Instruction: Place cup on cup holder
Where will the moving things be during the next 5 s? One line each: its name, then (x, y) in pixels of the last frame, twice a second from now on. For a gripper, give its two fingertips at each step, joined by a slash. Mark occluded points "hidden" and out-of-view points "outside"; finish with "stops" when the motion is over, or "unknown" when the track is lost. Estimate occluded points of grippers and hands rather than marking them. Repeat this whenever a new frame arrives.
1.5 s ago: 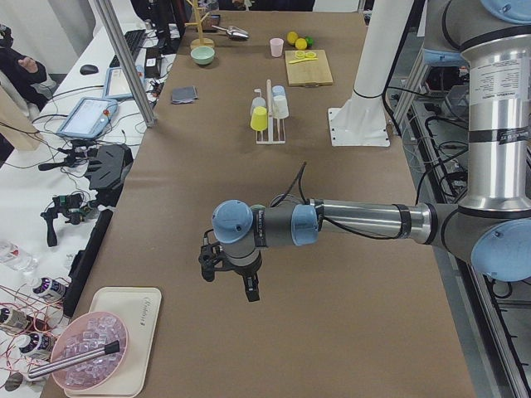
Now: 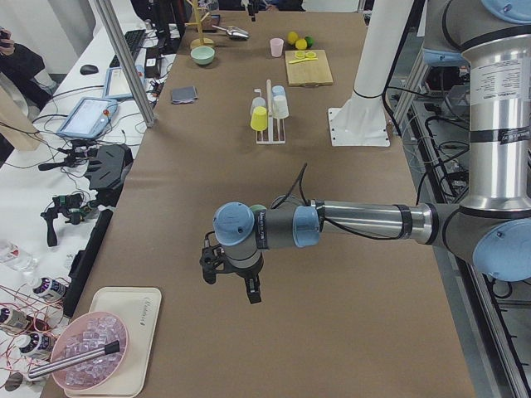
robot's left gripper: (256, 296)/(252, 266) (254, 294)/(250, 264) (237, 276)/(234, 247) (221, 234)/(222, 210) (229, 217)/(234, 196) (237, 220)/(241, 201) (243, 229)/(248, 210) (241, 231)/(245, 211) (237, 230)/(240, 209) (241, 229)/(242, 209) (249, 228)/(250, 208)
robot's right gripper: (254, 21)/(257, 14) (252, 26)/(254, 18) (250, 34)/(252, 26) (253, 46)/(254, 39) (260, 52)/(261, 45) (265, 51)/(265, 44) (267, 52)/(268, 45) (270, 52)/(270, 45) (273, 53)/(273, 46) (276, 53)/(276, 46) (277, 55)/(277, 48)

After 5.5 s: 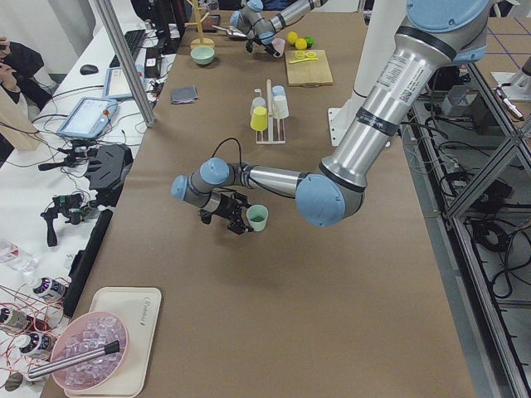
green cup: (257, 218) (257, 218) (258, 217) (259, 213) (260, 209) (259, 205) (251, 200) (238, 193) (235, 178) (233, 161) (232, 144)
pink cup: (277, 47) (274, 44) (269, 43) (263, 43) (257, 44) (251, 44) (248, 39) (251, 44) stops
robot's left gripper: (253, 230)/(255, 210) (256, 230)/(258, 210) (259, 230)/(260, 210) (263, 228)/(264, 214) (265, 224)/(266, 210) (260, 217)/(262, 203) (249, 213)/(255, 199) (231, 206)/(243, 195) (213, 189)/(228, 182) (208, 167)/(223, 160) (220, 146)/(232, 136)
robot's right gripper: (279, 56)/(279, 50) (278, 56)/(278, 50) (270, 49)/(270, 45) (260, 49)/(260, 48) (254, 50)/(254, 52) (250, 50)/(248, 55) (246, 40)/(244, 50) (251, 43)/(246, 54) (252, 40)/(245, 52) (257, 41)/(249, 52) (257, 41)/(247, 51)

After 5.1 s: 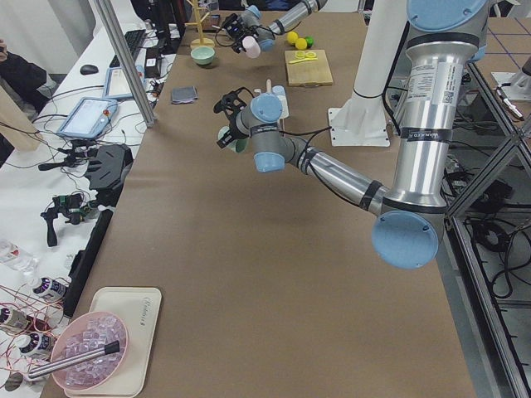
pink cup: (251, 47) (251, 54) (251, 61) (251, 66) (250, 69) (250, 73) (253, 78) (256, 83) (258, 86) (259, 91) (258, 96)
robot's left gripper: (221, 143)/(233, 133) (222, 148)/(233, 137) (222, 149)/(234, 138) (222, 151)/(233, 140) (222, 151)/(234, 140) (222, 153)/(233, 141) (222, 153)/(233, 142) (223, 154)/(234, 142) (223, 154)/(234, 143) (221, 152)/(232, 141) (222, 145)/(233, 134)
robot's right gripper: (256, 41)/(246, 51) (254, 45)/(242, 52) (259, 57)/(247, 61) (261, 64)/(249, 68) (260, 65)/(248, 69) (259, 69)/(246, 73) (262, 74)/(250, 79) (267, 79)/(255, 84) (268, 81)/(256, 86) (268, 79)/(252, 86) (261, 72)/(244, 79)

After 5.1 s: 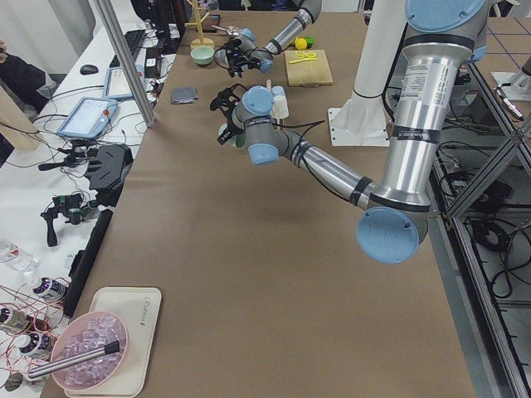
green cup: (231, 136) (233, 106) (236, 79) (257, 82) (279, 84) (285, 87) (284, 87) (282, 90) (281, 91) stops
robot's left gripper: (222, 140)/(233, 128) (222, 103)/(235, 92) (226, 80)/(240, 70) (252, 75)/(265, 64) (271, 84)/(282, 76) (276, 89)/(287, 82) (275, 90)/(286, 82) (272, 91)/(283, 83) (272, 94)/(282, 86) stops
robot's right gripper: (259, 69)/(242, 76) (258, 58)/(244, 70) (258, 42)/(250, 57) (257, 43)/(256, 56) (261, 46)/(260, 54) (265, 46)/(262, 49) (269, 40)/(265, 38) (271, 29)/(267, 24) (274, 22)/(271, 16) (276, 19)/(274, 11) (274, 18)/(271, 9)

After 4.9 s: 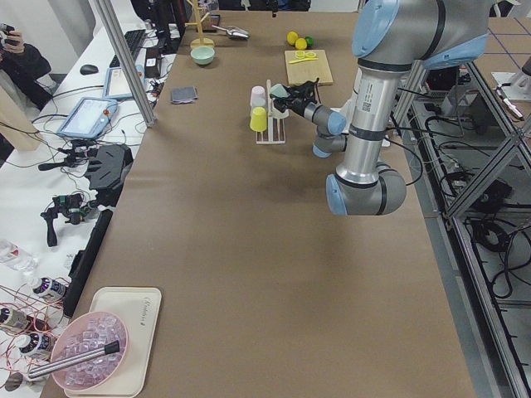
green cup: (280, 94) (280, 96) (280, 99) (280, 108) (281, 117) stops
robot's left gripper: (270, 95)/(280, 87) (269, 98)/(279, 90) (270, 100)/(280, 93) (269, 102)/(283, 92) (268, 97)/(283, 86) (250, 77)/(265, 67) (209, 81)/(225, 78) (176, 119)/(193, 116) (172, 173)/(189, 167) (193, 212)/(205, 195) (201, 259)/(202, 233)

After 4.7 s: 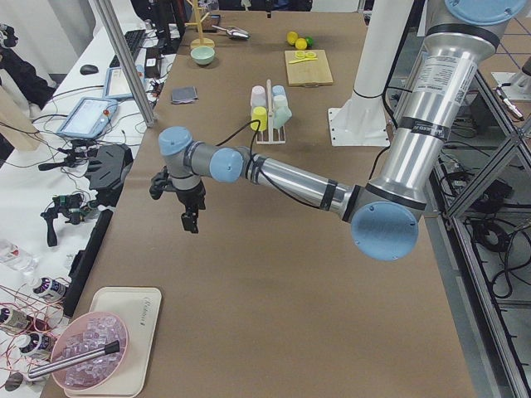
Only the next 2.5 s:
robot's left gripper: (196, 231)/(203, 210) (209, 275)/(208, 248) (221, 287)/(218, 258) (227, 291)/(222, 262) stops

